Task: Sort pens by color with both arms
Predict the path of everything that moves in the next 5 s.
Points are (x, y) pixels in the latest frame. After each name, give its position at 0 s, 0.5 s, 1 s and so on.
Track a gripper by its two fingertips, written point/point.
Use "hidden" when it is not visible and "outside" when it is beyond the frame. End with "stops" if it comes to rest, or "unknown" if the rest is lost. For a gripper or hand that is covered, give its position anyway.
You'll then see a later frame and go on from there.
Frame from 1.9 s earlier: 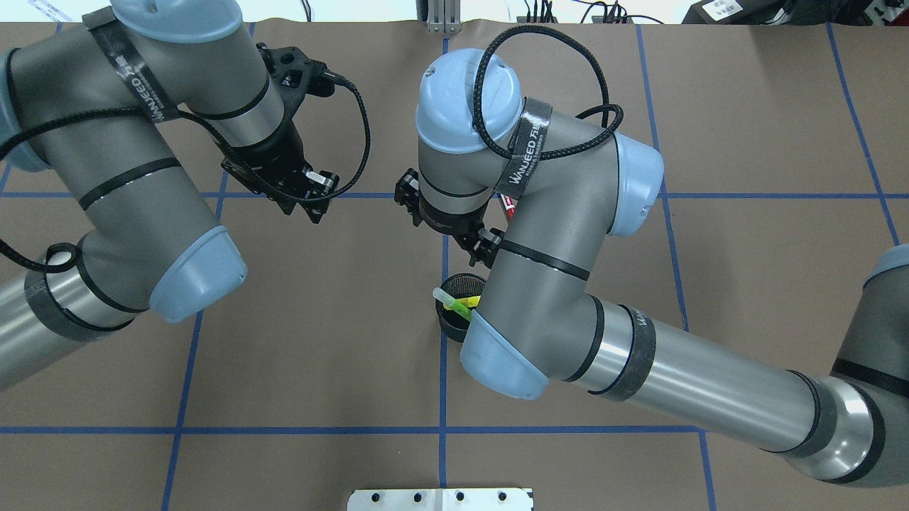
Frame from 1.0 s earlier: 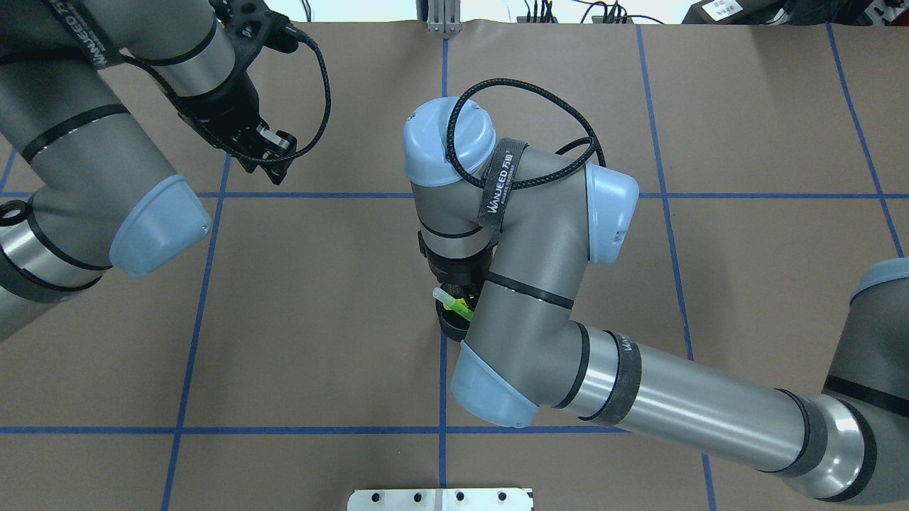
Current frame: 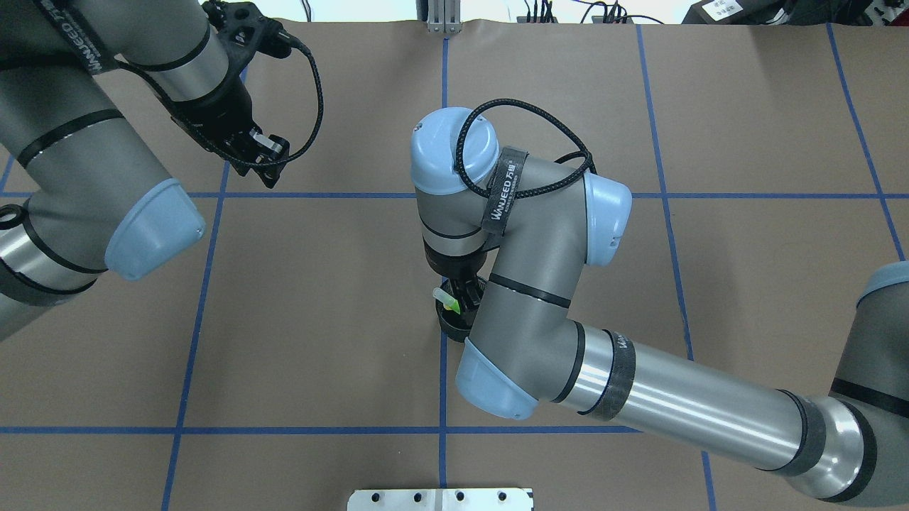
green highlighter: (459, 307) (459, 307) (459, 307) (459, 308) (461, 312) (462, 314) (462, 316) (463, 318) (463, 319) (465, 323) (468, 326)
yellow highlighter: (481, 301) (481, 301) (481, 301) (483, 301) (485, 301) (486, 301) (487, 301) (487, 301) (487, 301) (489, 309) (493, 319)
black mesh pen cup: (466, 308) (466, 308) (466, 308) (466, 308) (466, 308) (467, 309) (469, 309) (470, 309) (470, 309) (474, 320) (479, 331)
robot's right gripper: (449, 267)/(469, 312) (445, 278)/(461, 317) (449, 287)/(461, 319) (443, 293)/(455, 325) (443, 295)/(455, 328) (445, 301)/(457, 334) (442, 304)/(454, 337) (442, 311)/(453, 341) (441, 316)/(449, 338) (444, 319)/(450, 337) (446, 324)/(449, 334)

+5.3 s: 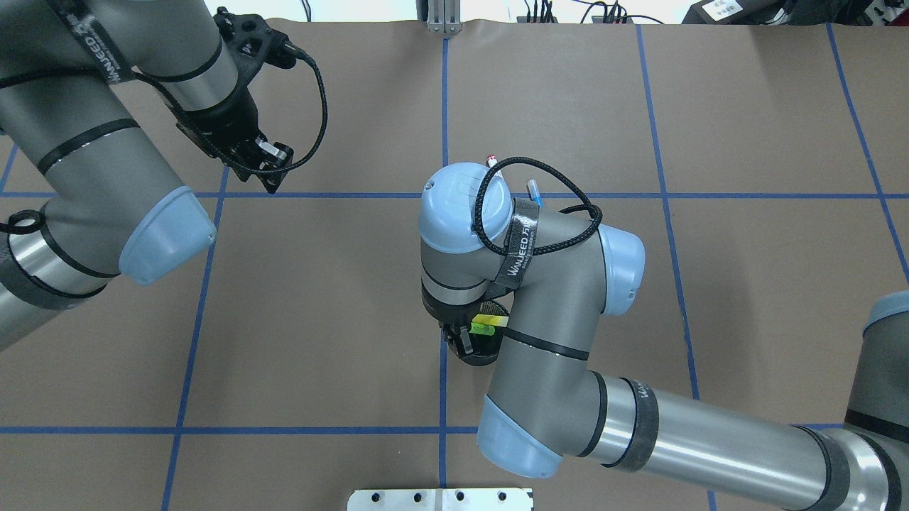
green highlighter: (469, 326) (461, 319) (451, 303) (442, 288) (443, 189) hidden hidden (454, 118) (468, 137) (477, 163) (477, 193)
yellow highlighter: (494, 321) (481, 310) (472, 308) (470, 312) (476, 325) stops
robot's left gripper: (250, 177)/(276, 189) (252, 180)/(277, 191) (256, 182)/(281, 193) (259, 181)/(284, 193) (258, 182)/(284, 193) (245, 189)/(272, 200) (223, 201)/(250, 212) (213, 206)/(241, 217) stops
robot's right gripper: (445, 324)/(449, 335) (433, 306)/(437, 316) (412, 292)/(417, 304) (399, 279)/(405, 292) (421, 216)/(431, 227) (440, 169)/(452, 175) (433, 147)/(445, 149) (451, 134)/(461, 134) (471, 149)/(481, 147) (481, 171)/(490, 168) (477, 185)/(493, 180)

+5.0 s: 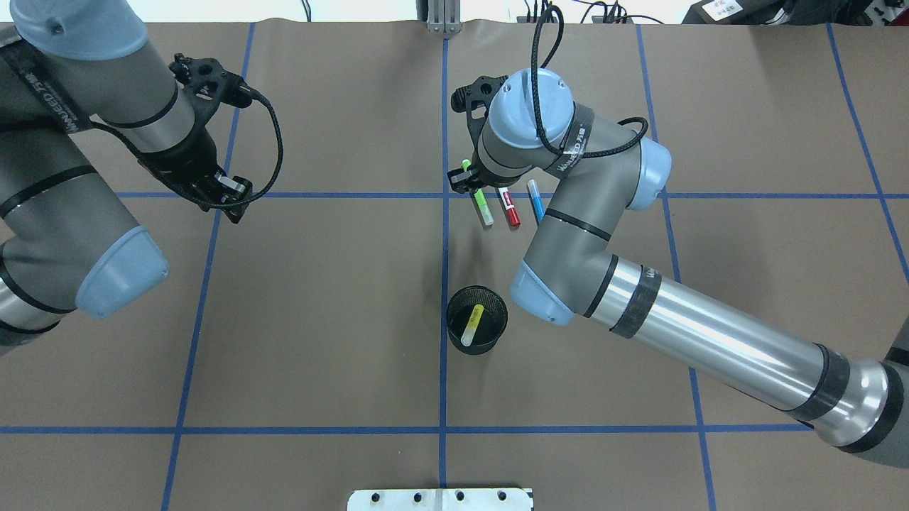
robot's left gripper: (211, 207)/(239, 218) (226, 210)/(256, 220) (287, 237)/(319, 244) (357, 292)/(389, 302) (415, 292)/(446, 305) (439, 298)/(469, 311) (445, 304)/(474, 316) (456, 319)/(486, 328) (455, 317)/(485, 326) (457, 316)/(487, 323) (456, 323)/(486, 329)
robot's right gripper: (477, 185)/(493, 180) (484, 169)/(534, 155) (548, 194)/(604, 182) (595, 223)/(657, 210) (594, 217)/(659, 214) (595, 212)/(660, 211) (600, 203)/(665, 203) (603, 198)/(668, 198) stops

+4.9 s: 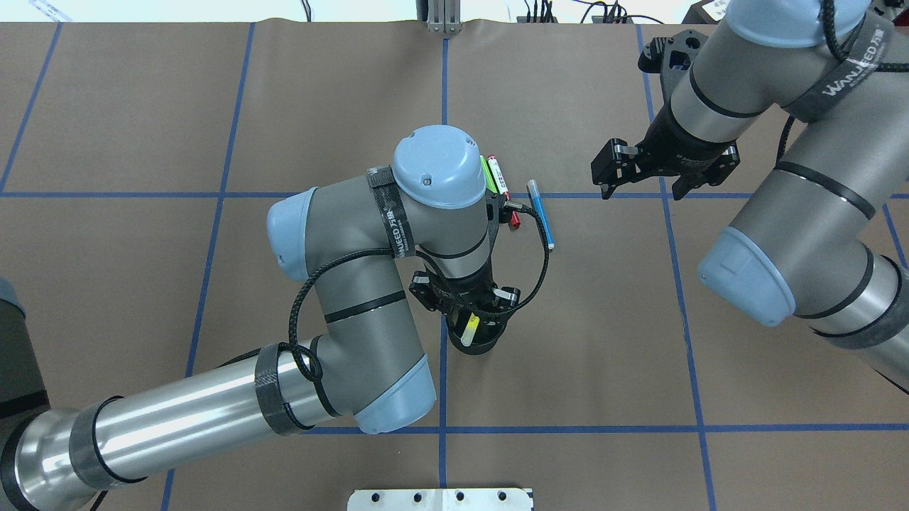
yellow highlighter: (472, 325) (472, 325) (471, 325) (467, 324) (462, 322) (460, 321) (457, 321) (459, 320) (456, 315) (447, 295) (445, 253)
robot's left gripper: (456, 321)/(486, 327) (458, 326)/(485, 332) (455, 328)/(478, 333) (453, 330)/(473, 334) (455, 331)/(470, 334) (456, 331)/(468, 334) (453, 332)/(465, 335) (458, 332)/(469, 334) (454, 333)/(466, 336) (446, 303)/(459, 305) (443, 264)/(455, 265)

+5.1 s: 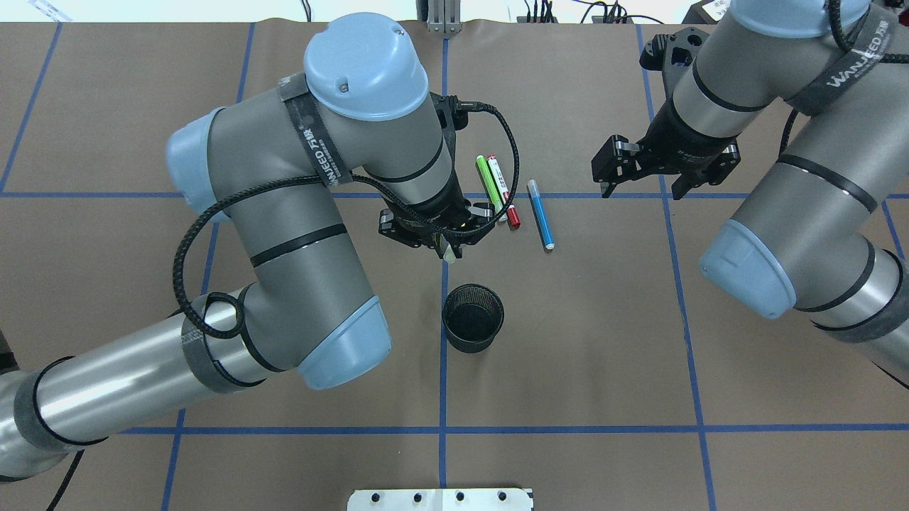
yellow highlighter: (446, 240) (445, 214) (448, 189) (451, 165) (459, 173) (466, 192) stops
robot's left gripper: (445, 252)/(458, 252) (443, 214)/(454, 212) (453, 181)/(463, 179) (449, 175)/(461, 173) (438, 170)/(470, 164) (366, 100)/(421, 99) (212, 33)/(267, 41) (23, 8)/(72, 21) outside outside outside
robot's right gripper: (605, 192)/(671, 194) (606, 192)/(671, 194) (606, 192)/(671, 194) (606, 192)/(671, 194) (613, 181)/(679, 184) (657, 136)/(719, 129) (730, 88)/(786, 77) (791, 60)/(843, 53) (881, 49)/outside outside outside

